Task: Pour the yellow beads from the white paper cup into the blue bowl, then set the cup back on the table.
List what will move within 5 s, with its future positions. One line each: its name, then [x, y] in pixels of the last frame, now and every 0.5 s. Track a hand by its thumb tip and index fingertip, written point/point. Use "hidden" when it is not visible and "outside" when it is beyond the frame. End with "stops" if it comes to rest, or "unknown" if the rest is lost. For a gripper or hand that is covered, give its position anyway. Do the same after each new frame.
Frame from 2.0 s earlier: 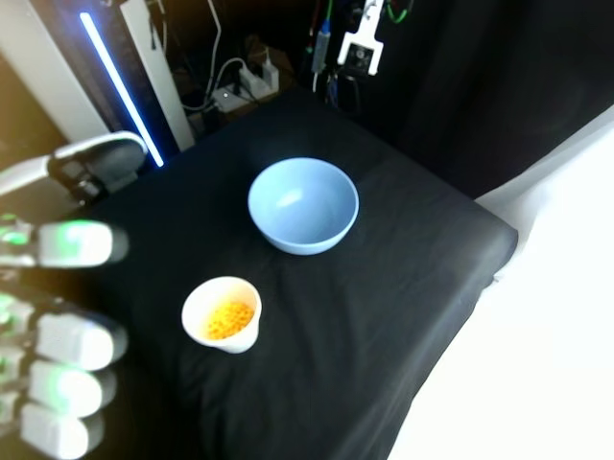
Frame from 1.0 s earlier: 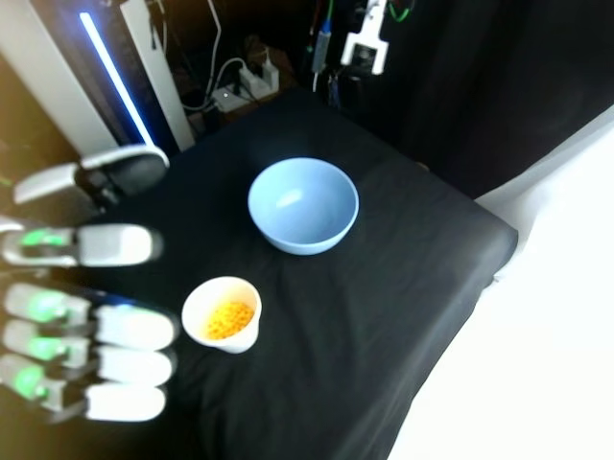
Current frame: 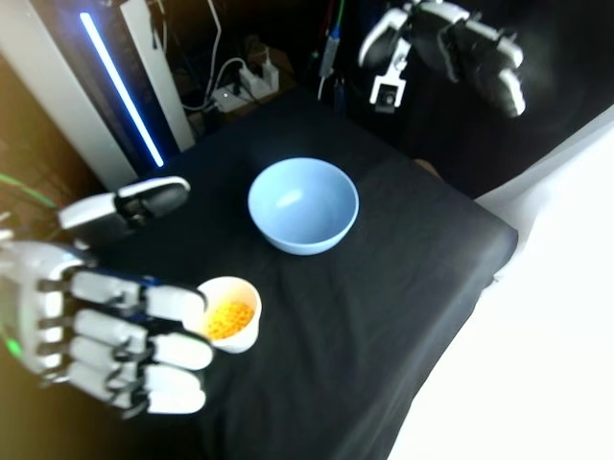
white paper cup: [224, 315] [224, 315] [224, 315] [224, 315] [224, 315] [224, 315] [227, 310] [230, 305] [232, 301] [230, 303] [231, 297]
left robot hand: [186, 190]/[204, 309] [191, 208]/[206, 336] [194, 239]/[201, 368] [209, 256]/[224, 382] [214, 253]/[238, 385] [218, 251]/[248, 382] [219, 261]/[254, 366] [220, 272]/[260, 349] [220, 281]/[265, 336] [217, 284]/[263, 336] [218, 279]/[267, 331]
right robot hand: [364, 64]/[519, 63] [353, 80]/[505, 83] [356, 85]/[507, 93] [356, 84]/[506, 91] [356, 85]/[505, 90] [355, 89]/[504, 96] [354, 91]/[500, 100] [353, 93]/[497, 104] [352, 94]/[493, 108] [350, 97]/[489, 110] [351, 98]/[489, 112]

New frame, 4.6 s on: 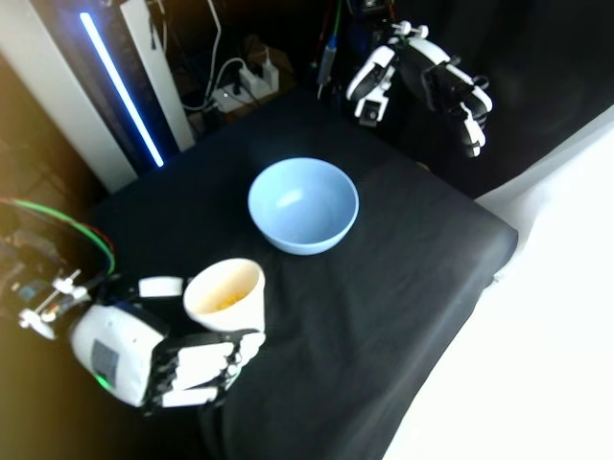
white paper cup: [229, 304] [232, 295] [238, 283] [258, 262] [276, 243] [287, 237] [299, 220] [301, 212] [301, 210] [300, 215] [297, 222]
left robot hand: [217, 285]/[263, 336] [218, 278]/[268, 330] [222, 269]/[276, 320] [241, 253]/[301, 293] [257, 239]/[323, 269] [269, 235]/[335, 258] [274, 226]/[346, 228] [273, 228]/[348, 217] [272, 232]/[349, 212] [271, 242]/[347, 216] [270, 255]/[342, 224]
right robot hand: [350, 98]/[488, 110] [351, 98]/[489, 113] [351, 98]/[490, 116] [351, 100]/[489, 120] [351, 102]/[487, 125] [347, 103]/[482, 129] [343, 105]/[477, 133] [342, 107]/[475, 135] [342, 108]/[475, 135] [340, 110]/[473, 137] [339, 112]/[471, 139]

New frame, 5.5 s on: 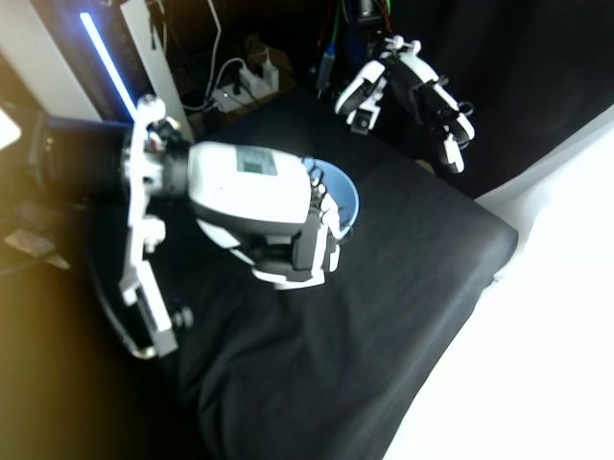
white paper cup: [295, 228] [302, 218] [300, 219] [300, 226] [301, 226] [300, 225] [292, 224] [268, 250] [239, 270] [215, 290] [193, 319]
left robot hand: [266, 264]/[342, 231] [273, 250]/[349, 204] [273, 251]/[349, 201] [274, 258]/[351, 203] [275, 258]/[351, 202] [274, 257]/[351, 202] [265, 256]/[344, 206] [235, 267]/[321, 255] [205, 270]/[290, 289] [187, 276]/[262, 316] [174, 289]/[235, 351]

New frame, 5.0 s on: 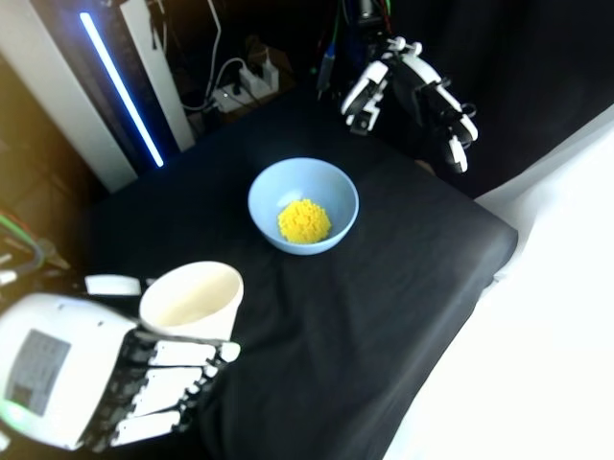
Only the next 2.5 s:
white paper cup: [193, 319] [189, 330] [190, 333] [193, 333] [189, 333] [185, 332]
left robot hand: [174, 289]/[235, 351] [177, 300]/[229, 363] [180, 304]/[226, 366] [186, 307]/[226, 367] [184, 308]/[224, 367] [173, 332]/[240, 389]

